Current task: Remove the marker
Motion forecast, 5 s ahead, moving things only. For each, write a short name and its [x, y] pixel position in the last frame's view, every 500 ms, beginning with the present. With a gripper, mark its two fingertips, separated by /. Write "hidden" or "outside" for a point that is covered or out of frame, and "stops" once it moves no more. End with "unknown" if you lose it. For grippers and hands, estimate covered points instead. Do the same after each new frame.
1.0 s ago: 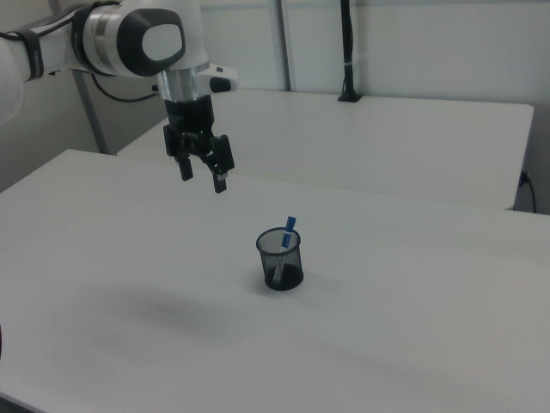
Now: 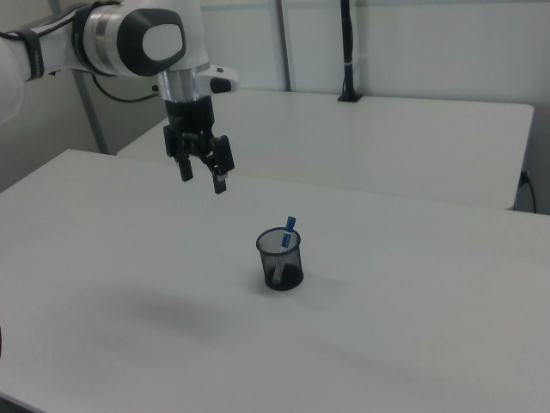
blue and white marker: [284, 250] [284, 250] [284, 250] [284, 250] [284, 250] [284, 250] [284, 250] [285, 250] [286, 250] [282, 249] [255, 242]
gripper: [221, 191]/[190, 180] [221, 191]/[190, 180] [238, 190]/[208, 178] [282, 205]/[253, 191] [305, 216]/[277, 202] [316, 225]/[290, 212] [315, 225]/[293, 214] [311, 227]/[286, 215] [303, 232]/[288, 225] [298, 231]/[292, 228] [297, 209]/[292, 207]

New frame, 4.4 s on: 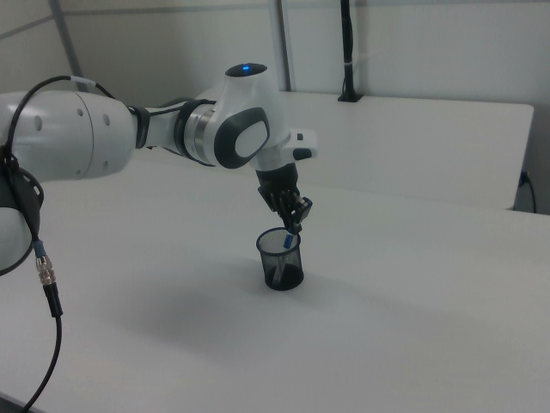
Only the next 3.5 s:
blue and white marker: [286, 250] [259, 243] [231, 236] [205, 237] [185, 273] [184, 287] [187, 292] [187, 292]
gripper: [298, 231]/[292, 228] [298, 218]/[293, 215] [273, 168]/[267, 165] [217, 222]/[212, 219] [199, 261]/[193, 259] [201, 264]/[184, 258] [216, 239]/[185, 230] [237, 199]/[206, 188]

